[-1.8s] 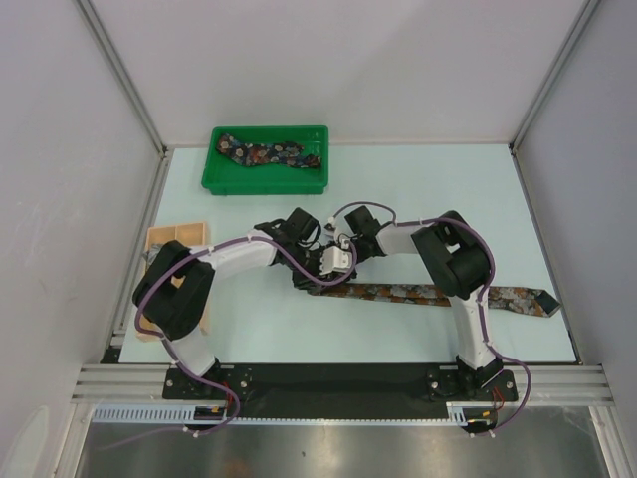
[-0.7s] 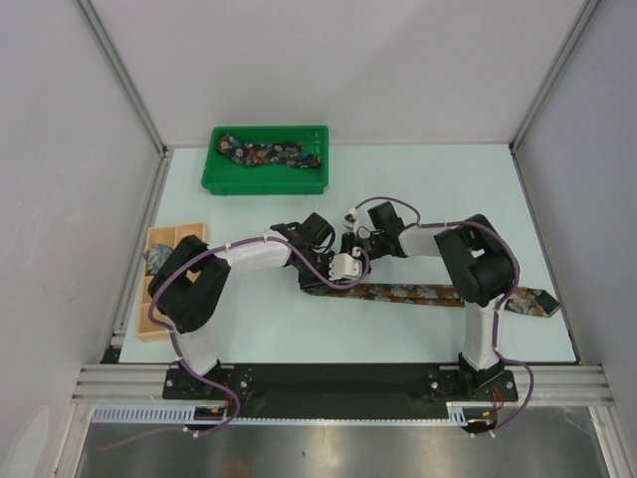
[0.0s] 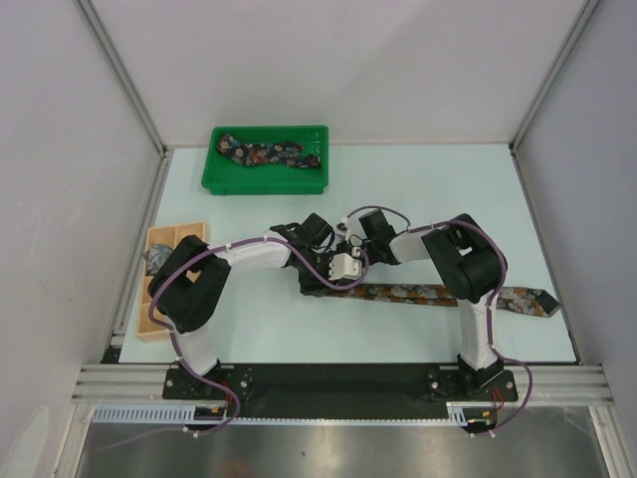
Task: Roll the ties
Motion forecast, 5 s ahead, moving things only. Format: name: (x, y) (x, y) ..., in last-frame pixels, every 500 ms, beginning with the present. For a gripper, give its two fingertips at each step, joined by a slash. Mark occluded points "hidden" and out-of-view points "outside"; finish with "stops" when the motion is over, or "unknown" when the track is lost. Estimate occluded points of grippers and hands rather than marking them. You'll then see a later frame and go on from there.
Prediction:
robot's left gripper: (322, 280)/(321, 297) (314, 281)/(313, 303) (322, 276)/(322, 296) (325, 287)/(324, 297) (339, 286)/(339, 297) (344, 288)/(344, 297) (342, 289)/(342, 297) (342, 289)/(342, 297) (330, 282)/(329, 304) (330, 276)/(330, 300) (338, 288)/(337, 297)
robot's right gripper: (324, 288)/(324, 288) (333, 290)/(333, 290) (336, 291)/(336, 291) (337, 292)/(337, 292) (339, 293)/(339, 293) (346, 290)/(348, 292) (353, 282)/(357, 285) (345, 288)/(347, 290) (351, 292)/(351, 292) (349, 292)/(349, 292) (345, 293)/(345, 293)

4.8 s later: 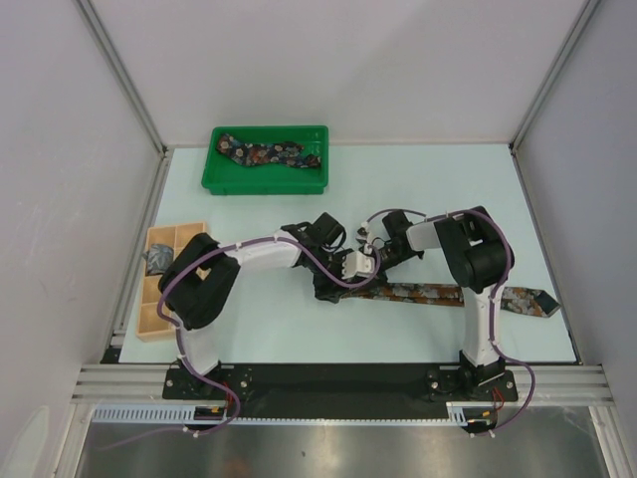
robot's left gripper: (339, 282)/(338, 302) (330, 292)/(329, 301) (330, 292)/(330, 300) (330, 292)/(329, 300) (330, 292)/(330, 300) (331, 285)/(332, 304) (338, 275)/(341, 303) (338, 282)/(341, 306) (343, 289)/(344, 298) (352, 287)/(354, 295) (352, 287)/(353, 295)
robot's right gripper: (349, 292)/(349, 292) (338, 296)/(338, 296) (345, 289)/(345, 289) (348, 287)/(352, 289) (338, 291)/(341, 293) (341, 293)/(341, 293) (347, 295)/(347, 295) (348, 295)/(348, 295) (350, 295)/(350, 295) (367, 282)/(372, 286) (359, 284)/(363, 288)

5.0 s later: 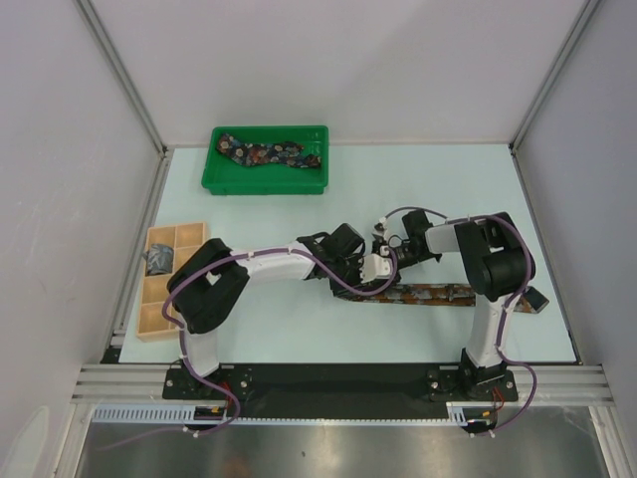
robot's left gripper: (352, 287)/(353, 295) (339, 283)/(343, 307) (352, 277)/(356, 302) (358, 288)/(359, 298) (357, 288)/(358, 298) (357, 288)/(358, 297) (355, 279)/(357, 300) (360, 281)/(363, 306) (368, 288)/(369, 299) stops
robot's right gripper: (358, 285)/(362, 289) (362, 292)/(362, 292) (363, 293)/(363, 293) (364, 293)/(364, 293) (370, 284)/(374, 288) (365, 286)/(369, 290) (368, 291)/(368, 291) (376, 294)/(376, 294) (375, 294)/(375, 294) (384, 284)/(389, 289) (383, 284)/(388, 288)

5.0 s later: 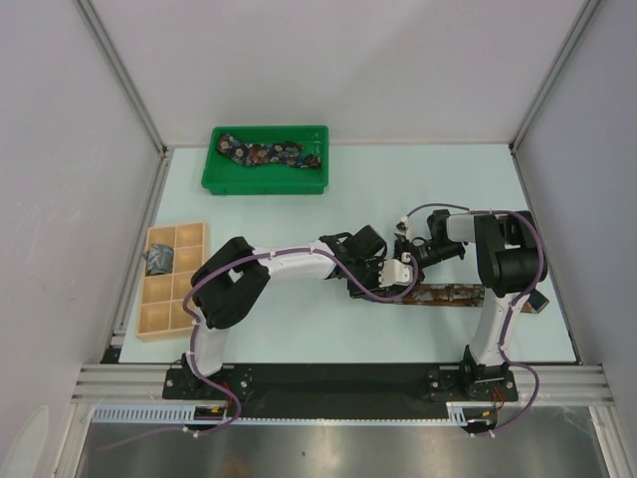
orange and grey floral tie: (458, 295) (458, 295) (458, 295) (458, 295) (450, 295) (450, 295) (450, 295) (450, 295) (440, 294) (425, 293) (424, 293)
robot's left gripper: (367, 288)/(368, 297) (366, 286)/(367, 299) (358, 282)/(361, 308) (378, 284)/(380, 301) (366, 286)/(367, 297) (363, 287)/(365, 297) (346, 281)/(351, 310) (325, 211)/(339, 241) (315, 269)/(324, 297) (332, 286)/(339, 316) (339, 287)/(346, 314)
robot's right gripper: (382, 284)/(387, 289) (380, 288)/(380, 288) (386, 292)/(386, 292) (385, 293)/(385, 293) (376, 286)/(382, 288) (371, 285)/(375, 288) (376, 290)/(376, 290) (384, 292)/(384, 292) (375, 296)/(375, 296) (359, 300)/(359, 300) (360, 300)/(360, 300)

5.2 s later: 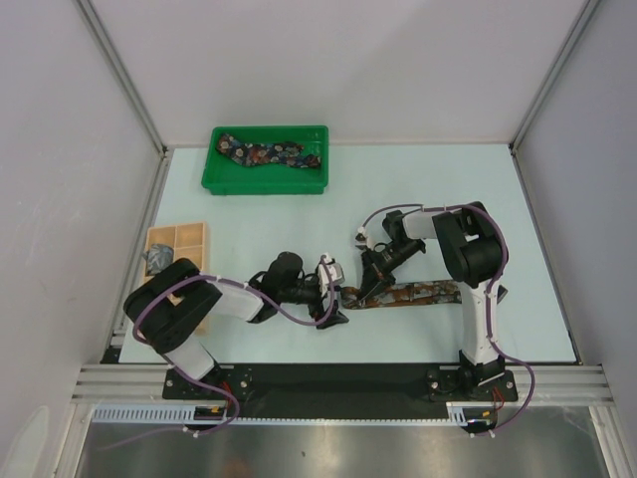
orange and grey floral tie: (424, 293) (424, 293) (426, 293) (434, 292) stops
robot's left gripper: (342, 290)/(349, 318) (349, 290)/(354, 315) (362, 291)/(365, 305) (365, 291)/(366, 303) (365, 292)/(366, 304) (366, 292)/(366, 304) (366, 292)/(366, 304) (351, 286)/(356, 311) (368, 286)/(374, 310) (374, 290)/(376, 299) (360, 286)/(362, 296)
robot's right gripper: (360, 301)/(360, 301) (362, 300)/(362, 300) (363, 299)/(363, 299) (369, 296)/(372, 297) (376, 292)/(381, 296) (368, 289)/(372, 292) (369, 291)/(369, 291) (379, 292)/(379, 292) (382, 294)/(382, 294) (380, 292)/(382, 292) (385, 291)/(389, 292)

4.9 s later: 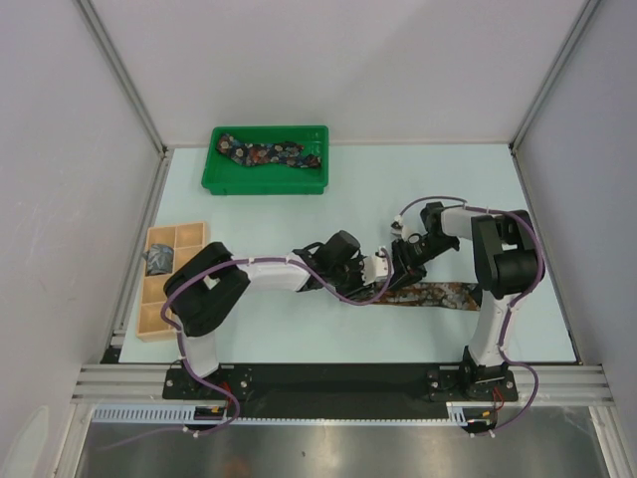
orange and grey floral tie: (434, 295) (428, 295) (425, 295) stops
robot's left gripper: (361, 286)/(363, 296) (359, 286)/(360, 296) (354, 288)/(355, 298) (353, 287)/(355, 297) (353, 287)/(354, 297) (355, 293)/(355, 303) (356, 292)/(356, 302) (356, 292)/(356, 302) (356, 292)/(356, 302) (352, 282)/(358, 307) (371, 288)/(375, 306)
robot's right gripper: (385, 288)/(390, 290) (383, 293)/(386, 294) (384, 290)/(387, 290) (397, 293)/(400, 293) (397, 294)/(400, 294) (397, 293)/(400, 293) (383, 277)/(389, 280) (363, 282)/(368, 285) (363, 287)/(363, 287) (372, 292)/(372, 292) (376, 294)/(376, 294)

